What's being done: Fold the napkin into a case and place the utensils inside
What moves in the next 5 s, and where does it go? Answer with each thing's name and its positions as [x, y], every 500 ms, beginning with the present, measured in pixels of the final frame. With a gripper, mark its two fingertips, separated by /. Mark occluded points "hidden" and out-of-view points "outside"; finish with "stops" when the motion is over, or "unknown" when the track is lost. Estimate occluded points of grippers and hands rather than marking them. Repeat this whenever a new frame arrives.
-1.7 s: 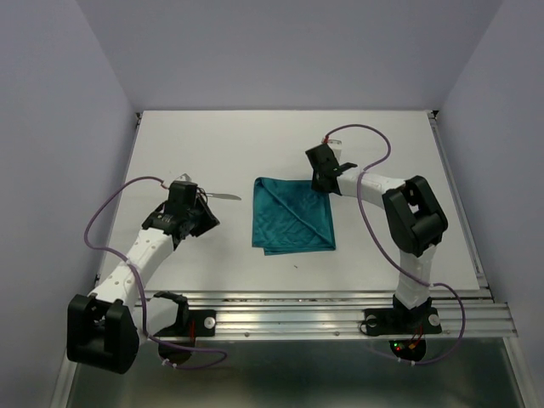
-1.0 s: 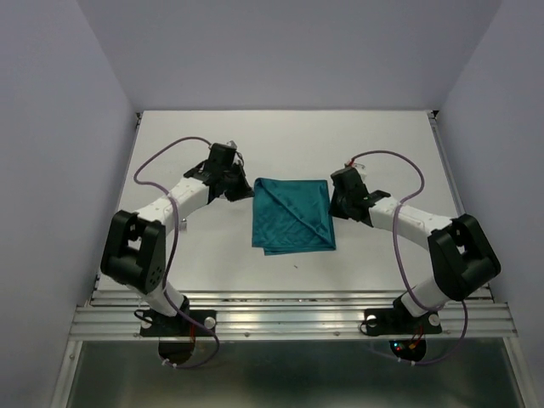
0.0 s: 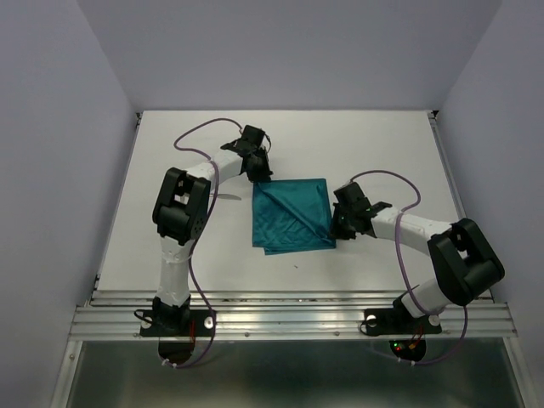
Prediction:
robot's left gripper: [270, 180]/[270, 180] [263, 171]/[263, 171] [264, 184]/[264, 184] [262, 182]/[262, 182] [270, 166]/[270, 166] [279, 203]/[279, 203] [280, 204]/[280, 204] [281, 203]/[281, 203] [282, 202]/[282, 202] [281, 203]/[281, 203] [286, 204]/[286, 204]
robot's right gripper: [329, 235]/[329, 235] [329, 232]/[329, 232] [328, 232]/[328, 232] [329, 232]/[329, 232] [321, 211]/[321, 211] [318, 229]/[318, 229] [307, 212]/[308, 212] [305, 214]/[306, 214] [321, 231]/[321, 231] [327, 227]/[327, 227] [329, 238]/[329, 238]

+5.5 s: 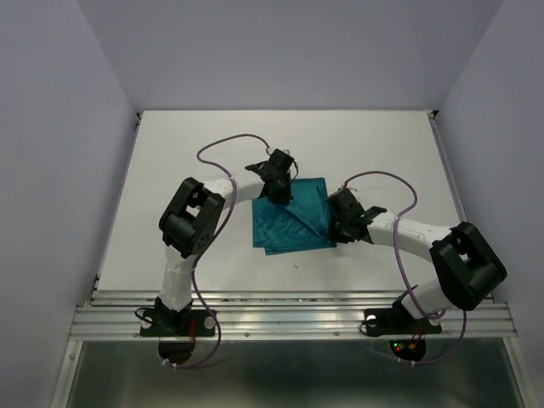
robot's left gripper: [288, 202]/[288, 202] [285, 198]/[285, 198] [274, 190]/[274, 190] [271, 195]/[271, 195] [260, 191]/[260, 191] [248, 246]/[256, 244] [252, 246]/[256, 244] [257, 240]/[257, 240] [257, 234]/[257, 234] [259, 251]/[259, 251] [259, 250]/[259, 250]
robot's right gripper: [329, 238]/[330, 238] [324, 222]/[324, 223] [303, 212]/[304, 212] [304, 219]/[305, 219] [315, 206]/[318, 206] [326, 216]/[343, 220] [323, 229]/[336, 231] [326, 230]/[330, 231] [326, 231]/[330, 232] [322, 229]/[333, 233] [325, 235]/[335, 238]

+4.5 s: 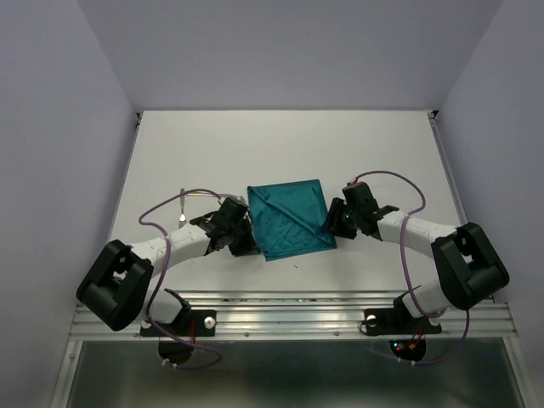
robot's left gripper: [259, 251]/[259, 251] [259, 250]/[259, 250] [258, 251]/[258, 251] [258, 252]/[258, 252] [258, 252]/[258, 252] [257, 251]/[257, 251] [255, 261]/[255, 261] [253, 252]/[258, 250] [270, 232]/[270, 232] [272, 241]/[272, 241] [278, 244]/[278, 244]
robot's right gripper: [322, 229]/[333, 233] [325, 235]/[335, 238] [315, 234]/[316, 234] [279, 266]/[279, 266] [274, 255]/[274, 255] [273, 252]/[273, 252] [272, 252]/[274, 252] [284, 241]/[296, 239] [319, 222]/[319, 222] [322, 236]/[323, 236] [320, 242]/[321, 242]

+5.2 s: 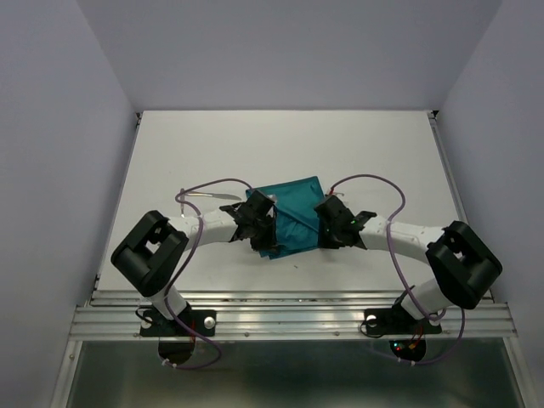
teal cloth napkin: [292, 218] [292, 218] [292, 219] [279, 219] stops
robot's left gripper: [278, 251]/[278, 251] [278, 243]/[278, 243] [278, 226]/[278, 226] [288, 198]/[290, 198] [307, 195]/[322, 197] [310, 194]/[324, 197] [308, 195]/[319, 198] [315, 198]/[317, 199] [311, 196]/[315, 197] [308, 195]/[314, 197] [308, 195]/[308, 195]
robot's right gripper: [319, 244]/[319, 244] [334, 212]/[336, 213] [329, 220]/[330, 220] [326, 228]/[329, 229] [352, 216]/[364, 222] [351, 221]/[366, 229] stops

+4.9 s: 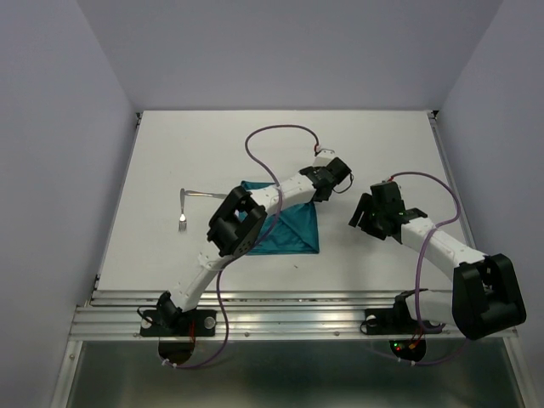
teal cloth napkin: [279, 218] [276, 219] [273, 220] [270, 222] [275, 220] [302, 209] [335, 196] [368, 182] [351, 191] [325, 184] [329, 178]
robot's left gripper: [309, 196]/[309, 196] [300, 196]/[300, 196] [302, 193]/[302, 193] [302, 193]/[302, 193] [300, 186]/[300, 186] [306, 170]/[306, 170] [339, 152]/[339, 152] [366, 134]/[366, 134] [331, 165]/[331, 165] [314, 154]/[314, 154] [298, 129]/[298, 129]
robot's right gripper: [350, 223]/[367, 230] [341, 225]/[360, 233] [303, 233]/[322, 237] [295, 234]/[307, 237] [305, 239]/[305, 239] [329, 209]/[329, 209] [363, 193]/[363, 193] [396, 177]/[396, 177] [363, 201]/[363, 201] [346, 196]/[346, 196] [315, 183]/[315, 183]

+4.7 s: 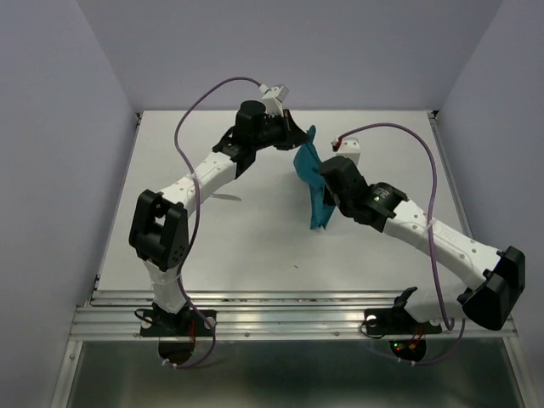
teal cloth napkin: [317, 178] [336, 178] [356, 179] [356, 195] [329, 204] [318, 207] [310, 216] [310, 219] [311, 219] [314, 218] [319, 216]
robot's left gripper: [307, 136]/[307, 136] [300, 130]/[300, 130] [352, 128]/[352, 128] [328, 170]/[328, 170] [296, 178]/[296, 178] [281, 192]/[281, 192] [252, 193]/[265, 192] [245, 196]/[257, 192] [255, 209]/[255, 209] [266, 210]/[266, 210] [270, 200]/[270, 200]
robot's right gripper: [329, 187]/[329, 187] [320, 181]/[320, 181] [383, 167]/[383, 167] [360, 194]/[360, 194] [328, 215]/[328, 215] [310, 227]/[310, 227] [302, 243]/[303, 243] [292, 252]/[310, 243] [326, 222]/[331, 222] [345, 225]/[346, 225] [348, 228]/[351, 229]

